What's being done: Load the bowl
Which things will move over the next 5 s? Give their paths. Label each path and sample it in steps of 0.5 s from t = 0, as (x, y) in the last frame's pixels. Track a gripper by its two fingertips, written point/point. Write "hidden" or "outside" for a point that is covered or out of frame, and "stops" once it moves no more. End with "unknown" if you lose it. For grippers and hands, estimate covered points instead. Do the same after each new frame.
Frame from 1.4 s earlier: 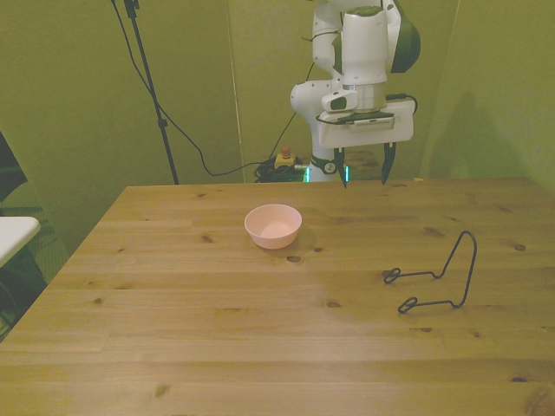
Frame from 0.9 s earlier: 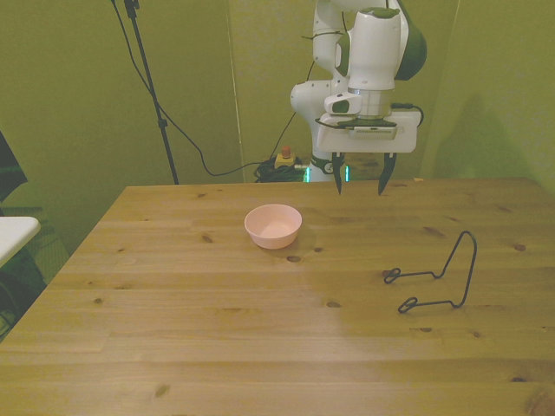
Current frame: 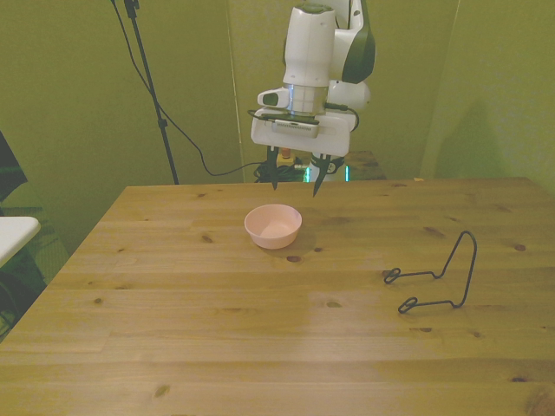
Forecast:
pink bowl: (273, 226) (273, 226) (273, 226) (273, 226) (273, 226) (271, 228) (282, 228) (319, 229) (359, 230) (398, 230) (417, 238)
robot gripper: (275, 191)/(313, 197) (272, 218)/(312, 226) (274, 230)/(313, 239) (281, 233)/(309, 241) (288, 234)/(303, 240) (290, 233)/(299, 240) (304, 221)/(312, 231) (340, 217)/(349, 225) (379, 214)/(389, 220) (418, 212)/(430, 215) (433, 215)/(445, 216)

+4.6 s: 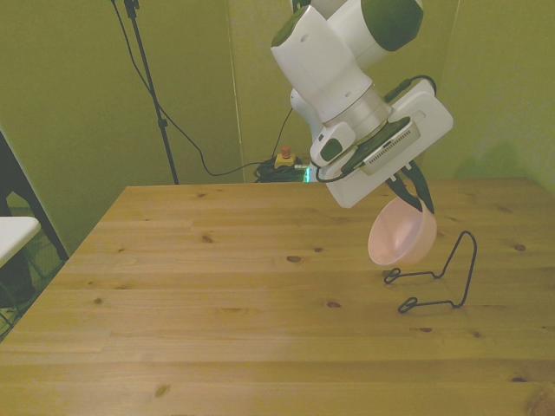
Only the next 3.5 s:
pink bowl: (402, 231) (419, 239) (434, 248) (440, 257) (438, 264) (435, 269) stops
robot gripper: (422, 211)/(434, 214) (434, 216)/(446, 216) (445, 223)/(457, 222) (450, 232)/(463, 231) (449, 239)/(461, 237) (439, 243)/(453, 239) (404, 231)/(428, 218) (369, 219)/(403, 196)

